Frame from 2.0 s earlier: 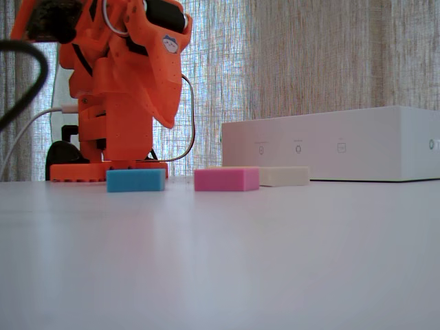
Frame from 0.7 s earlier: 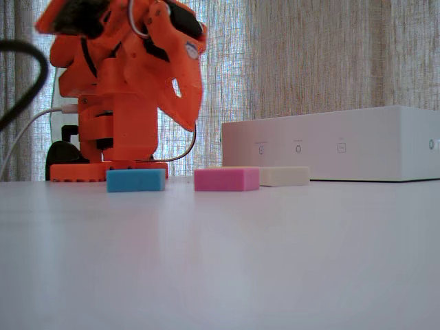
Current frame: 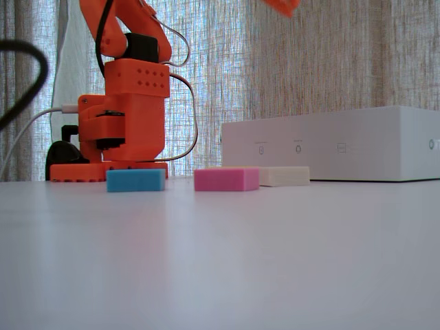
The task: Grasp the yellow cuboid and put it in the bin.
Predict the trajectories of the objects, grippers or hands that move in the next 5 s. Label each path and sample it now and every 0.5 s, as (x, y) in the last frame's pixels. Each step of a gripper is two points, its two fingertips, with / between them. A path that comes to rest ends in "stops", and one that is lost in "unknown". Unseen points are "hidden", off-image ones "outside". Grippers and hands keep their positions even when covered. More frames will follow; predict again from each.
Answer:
yellow cuboid: (232, 175) (232, 175) (232, 175) (232, 175) (230, 175) (263, 127) (319, 46) hidden hidden hidden hidden
orange gripper: (289, 17)/(296, 8) (275, 74)/(344, 43) (221, 144)/(298, 130) (197, 164)/(278, 154) (196, 176)/(264, 169) (236, 136)/(289, 124) (303, 60)/(339, 40) (316, 67)/(365, 34) (286, 117)/(353, 75) (229, 120)/(264, 98) (171, 123)/(174, 121)

